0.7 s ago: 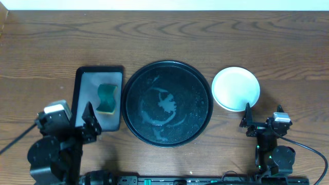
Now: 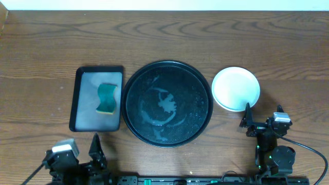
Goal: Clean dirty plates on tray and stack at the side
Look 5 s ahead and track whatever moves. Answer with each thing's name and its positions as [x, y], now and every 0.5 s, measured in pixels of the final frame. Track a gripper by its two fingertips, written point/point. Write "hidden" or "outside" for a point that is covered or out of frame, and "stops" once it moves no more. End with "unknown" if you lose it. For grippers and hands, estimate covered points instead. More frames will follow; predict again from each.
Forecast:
robot's left gripper: [69, 139]/[96, 135] [74, 142]/[100, 138] [69, 115]/[97, 115] [81, 98]/[108, 104] [87, 96]/[113, 101] [91, 96]/[115, 101] [98, 98]/[120, 101] [100, 104]/[122, 106] [94, 105]/[116, 105] stops

